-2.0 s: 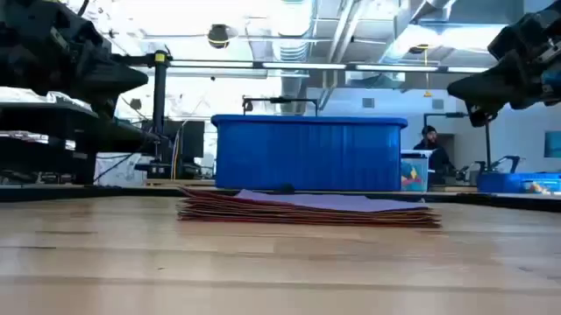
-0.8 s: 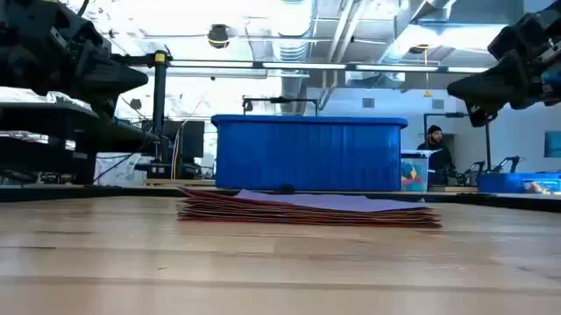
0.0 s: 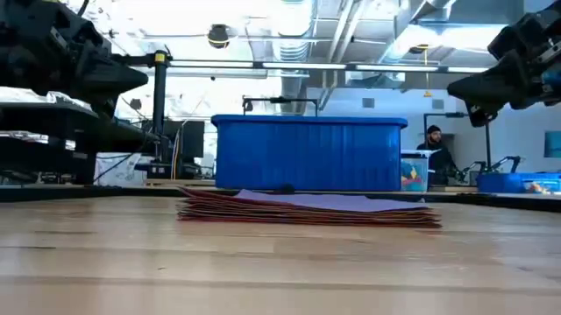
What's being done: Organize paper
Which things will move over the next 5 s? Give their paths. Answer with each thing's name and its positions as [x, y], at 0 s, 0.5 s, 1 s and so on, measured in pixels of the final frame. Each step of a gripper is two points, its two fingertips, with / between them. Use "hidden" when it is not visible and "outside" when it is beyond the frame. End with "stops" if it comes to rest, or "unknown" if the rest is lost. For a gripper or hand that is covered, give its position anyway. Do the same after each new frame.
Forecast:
purple paper sheet: [309, 200] [309, 200] [309, 200] [309, 200] [309, 200] [309, 200] [309, 200] [309, 200] [309, 200] [299, 200] [288, 200]
left gripper: [147, 79]/[147, 79] [147, 79]/[147, 79] [147, 79]/[147, 79] [147, 79]/[147, 79] [152, 74]/[152, 74] [188, 60]/[188, 60] [254, 85]/[254, 85] [275, 141]/[277, 140] [281, 185]/[283, 184] [272, 195]/[275, 195] [259, 198]/[263, 197]
right gripper: [448, 89]/[448, 89] [448, 89]/[448, 89] [448, 89]/[448, 89] [448, 89]/[448, 89] [444, 89]/[444, 89] [432, 61]/[432, 61] [395, 59]/[395, 59] [379, 124]/[380, 126] [373, 181]/[377, 182] [372, 194]/[376, 196] [370, 199]/[375, 200]

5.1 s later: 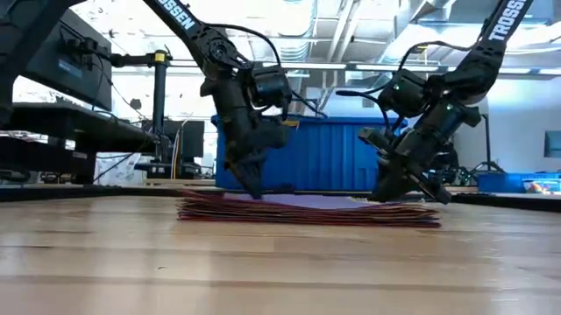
purple paper sheet: [286, 200] [284, 200] [281, 200] [250, 198] [199, 196] [140, 202] [124, 203] [119, 201] [110, 199] [103, 199] [103, 199]
yellow paper sheet: [307, 202] [305, 202] [304, 202] [306, 202] [310, 201] [334, 202] [340, 202] [340, 202] [340, 202] [339, 202] [324, 201]
purple paper sheet: hidden hidden hidden hidden [323, 203] [348, 204] stops
stack of colored paper: [309, 211] [309, 211] [309, 211] [311, 211] [316, 211] [346, 211] stops
left gripper: [257, 199]/[260, 198] [263, 195]/[267, 194] [269, 192]/[273, 191] [250, 192]/[254, 191] [215, 193]/[219, 193] [195, 177]/[199, 177] [175, 181]/[179, 181] [152, 193]/[155, 193] [147, 182]/[151, 182] [219, 172]/[222, 171] [275, 187]/[278, 185]
right gripper: [370, 199]/[375, 201] [359, 199]/[364, 201] [348, 199]/[353, 201] [349, 200]/[354, 201] [358, 202]/[363, 203] [369, 192]/[373, 193] [372, 187]/[376, 188] [374, 187]/[377, 188] [375, 186]/[379, 188] [390, 193]/[395, 194] [405, 202]/[411, 203]

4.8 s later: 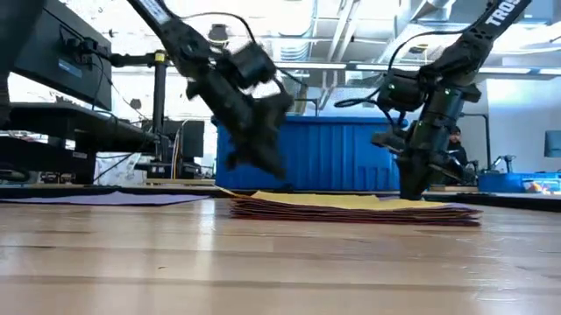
yellow paper sheet: [338, 202] [302, 200] [197, 199] [197, 199] [180, 199] [133, 212] [107, 219] [87, 223] [57, 222] [41, 218] [29, 215]
purple paper sheet: [354, 204] [344, 204] [230, 203] [230, 203] [268, 202] [377, 202] [401, 202] stops
stack of colored paper: [353, 211] [344, 212] [224, 211] [224, 211] [262, 212] [379, 210] [406, 210] stops
left gripper: [281, 179]/[284, 177] [266, 199]/[270, 198] [227, 192]/[231, 191] [231, 200]/[234, 200] [222, 202]/[227, 202] [188, 206]/[191, 206] outside outside outside [29, 229]/[38, 228] [12, 220]/[15, 220]
right gripper: [404, 200]/[410, 201] [406, 205]/[411, 206] [378, 181]/[381, 182] [324, 192]/[328, 194] [335, 203]/[340, 204] [384, 206]/[389, 207] [392, 204]/[396, 205] [389, 202]/[392, 203] stops

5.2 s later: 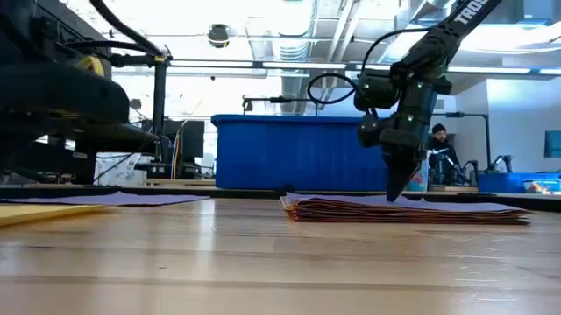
purple paper sheet: [401, 202] [401, 202] [401, 202] [390, 202] [361, 201] [346, 200] [330, 199] [295, 199] [259, 199] [221, 200] [221, 200]
yellow paper sheet: hidden hidden hidden hidden hidden hidden [373, 202] [398, 203] [422, 204] [431, 205] [431, 205]
stack of colored paper: [406, 210] [406, 210] [406, 210] [395, 210] [367, 209] [360, 209] stops
left gripper: [0, 214]/[0, 214] [13, 173]/[18, 173] [241, 121]/[244, 120] [303, 159]/[306, 157] [268, 192]/[272, 191] [258, 198]/[263, 198] [257, 197]/[262, 197] [272, 196]/[276, 195] [287, 194]/[290, 193] [202, 199]/[206, 199] [269, 185]/[273, 184]
right gripper: [388, 200]/[392, 201] [389, 199]/[393, 199] [391, 171]/[395, 172] [402, 179]/[406, 180] [410, 190]/[415, 191] [403, 198]/[408, 199] [394, 203]/[400, 204] [398, 199]/[403, 199] [401, 194]/[406, 195] [404, 205]/[410, 206] [407, 205]/[413, 206]

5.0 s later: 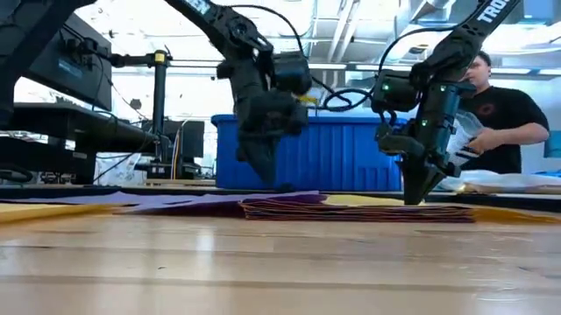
purple paper sheet: [221, 200] [206, 198] [191, 197] [189, 197] [196, 197] [236, 199] [252, 200] [245, 200] [221, 201] [209, 201] [209, 201]
yellow paper sheet: [431, 205] [430, 210] [427, 211] [420, 210] [428, 210] [452, 208] [461, 207] [461, 207] [468, 205] [473, 205] [473, 205]
stack of colored paper: [358, 209] [257, 206] [241, 204] [239, 204] [256, 204] [341, 205] [374, 206] [377, 206] [397, 207] [409, 207] [409, 207]
left gripper: [269, 185]/[273, 184] [219, 197]/[223, 197] [238, 187]/[242, 187] [229, 186]/[232, 186] [222, 190]/[226, 190] [223, 192]/[228, 192] [258, 192]/[261, 191] [260, 201]/[264, 200] [241, 196]/[245, 196] [266, 179]/[269, 178] [292, 173]/[295, 173]
right gripper: [407, 205]/[413, 206] [408, 208]/[413, 208] [391, 197]/[396, 197] [317, 160]/[320, 162] [303, 199]/[308, 201] [365, 194]/[369, 195] [370, 184]/[373, 184] [364, 192]/[369, 193] [386, 201]/[392, 201] [392, 199]/[396, 200] [395, 197]/[399, 198]

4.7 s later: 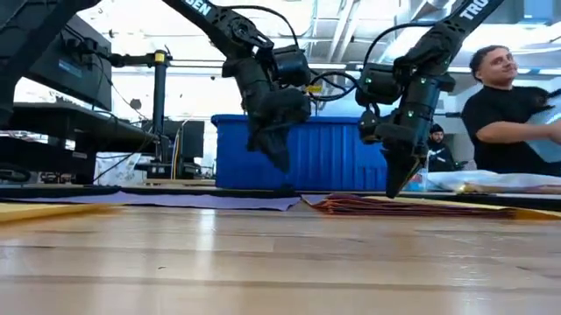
purple paper sheet: [209, 201] [209, 201] [209, 201] [209, 201] [209, 201] [205, 201] [202, 201] [202, 200] [198, 200] [192, 200] [184, 200]
stack of colored paper: [409, 207] [409, 207] [409, 207] [409, 207] [409, 207] [391, 206] [383, 206] [385, 207] [410, 207] [430, 207] [434, 207]
left gripper: [285, 172]/[288, 171] [296, 174]/[300, 173] [299, 174]/[302, 173] [322, 162]/[325, 160] [316, 192]/[321, 190] [296, 199]/[302, 197] [285, 196]/[294, 195] [284, 196]/[292, 195] [269, 201]/[274, 201] [263, 205]/[267, 205] [268, 206]/[272, 206]
right gripper: [388, 198]/[392, 199] [400, 197]/[403, 197] [394, 139]/[398, 140] [401, 127]/[405, 129] [406, 136]/[412, 142] [410, 141]/[417, 149] [400, 138]/[406, 145] [386, 175]/[392, 178] [406, 203]/[412, 204] [420, 202]/[426, 203] [418, 198]/[422, 199]

